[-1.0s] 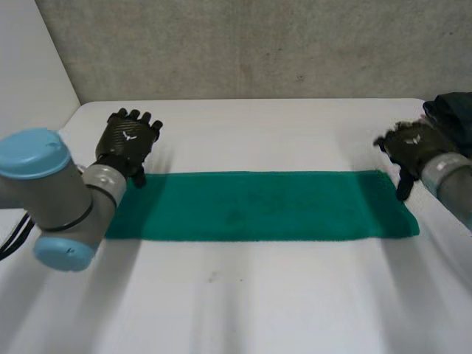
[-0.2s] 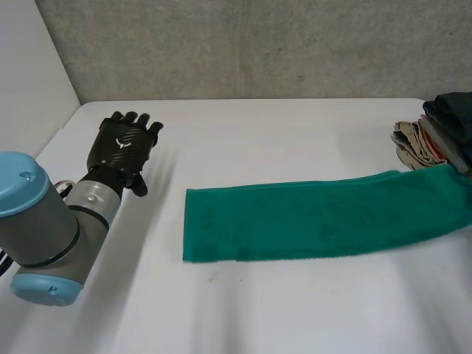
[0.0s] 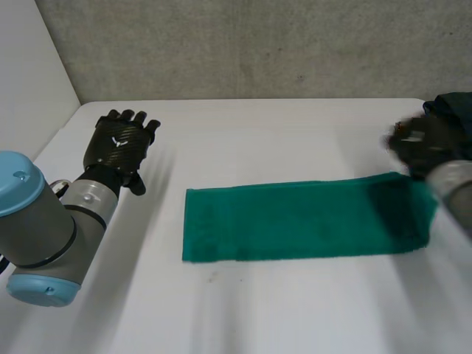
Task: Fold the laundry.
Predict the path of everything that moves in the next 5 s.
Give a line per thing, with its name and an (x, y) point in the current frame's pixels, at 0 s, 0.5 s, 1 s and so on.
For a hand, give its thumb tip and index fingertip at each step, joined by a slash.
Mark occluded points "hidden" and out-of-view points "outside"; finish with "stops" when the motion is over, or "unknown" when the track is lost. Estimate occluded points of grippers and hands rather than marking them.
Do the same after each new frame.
green towel: (310, 218) (260, 218) (269, 220) (238, 227) (238, 227) (238, 227) (238, 225) (247, 181) (404, 59) (456, 90) (465, 120)
left black robot hand: (140, 192)/(156, 123) (151, 196)/(168, 125) (178, 201)/(199, 129) (181, 187)/(191, 108) (188, 217)/(199, 147) (204, 228)/(226, 161) (236, 213)/(281, 140) (246, 182)/(296, 101) (251, 142)/(299, 41) (264, 163)/(312, 68) (275, 181)/(326, 89)
right black robot hand: (415, 181)/(388, 142) (243, 262)/(198, 216) (345, 219)/(326, 190) (246, 257)/(206, 198) (281, 234)/(248, 177) (289, 229)/(261, 175) (256, 251)/(229, 199) (260, 184)/(240, 148) outside outside outside

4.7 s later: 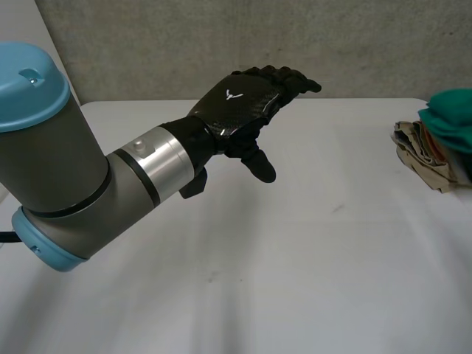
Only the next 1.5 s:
left black robot hand: (270, 178)/(318, 88) (279, 183)/(331, 90) (252, 50)/(303, 18) (92, 148)/(115, 103)

